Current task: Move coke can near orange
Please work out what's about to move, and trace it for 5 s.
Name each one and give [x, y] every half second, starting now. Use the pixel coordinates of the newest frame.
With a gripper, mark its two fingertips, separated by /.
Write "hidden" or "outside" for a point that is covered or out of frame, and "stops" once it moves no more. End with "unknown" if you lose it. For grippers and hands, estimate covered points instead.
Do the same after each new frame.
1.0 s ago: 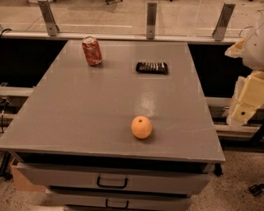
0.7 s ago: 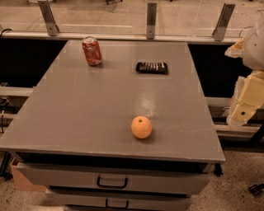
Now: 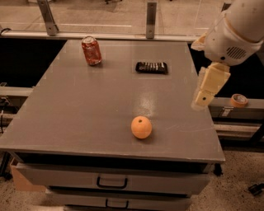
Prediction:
red coke can: [92, 51] [92, 51] [92, 51] [92, 51] [92, 51] [92, 51] [92, 51] [92, 51] [92, 51] [94, 50] [103, 53]
robot gripper: [197, 107]/[193, 47] [155, 93]/[155, 34] [136, 86]/[140, 27] [124, 83]/[132, 27] [106, 73]/[119, 26] [93, 65]/[109, 26] [86, 61]/[102, 31] [79, 57]/[94, 36] [84, 54]/[94, 42] [86, 53]/[96, 41] [95, 56]/[105, 43]

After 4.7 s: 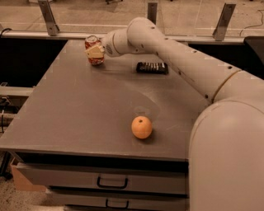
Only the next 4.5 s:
red coke can: [94, 50] [107, 54] [119, 57] [126, 71] [133, 85] [137, 95] [137, 98] [137, 102] stops
robot gripper: [86, 52]/[97, 41] [99, 58]/[110, 43] [111, 63]/[122, 46] [119, 77]/[129, 59] [126, 92]/[135, 72] [131, 104]/[141, 79] [133, 110]/[144, 75] [134, 117]/[147, 71] [146, 108]/[162, 60] [158, 96]/[175, 50]

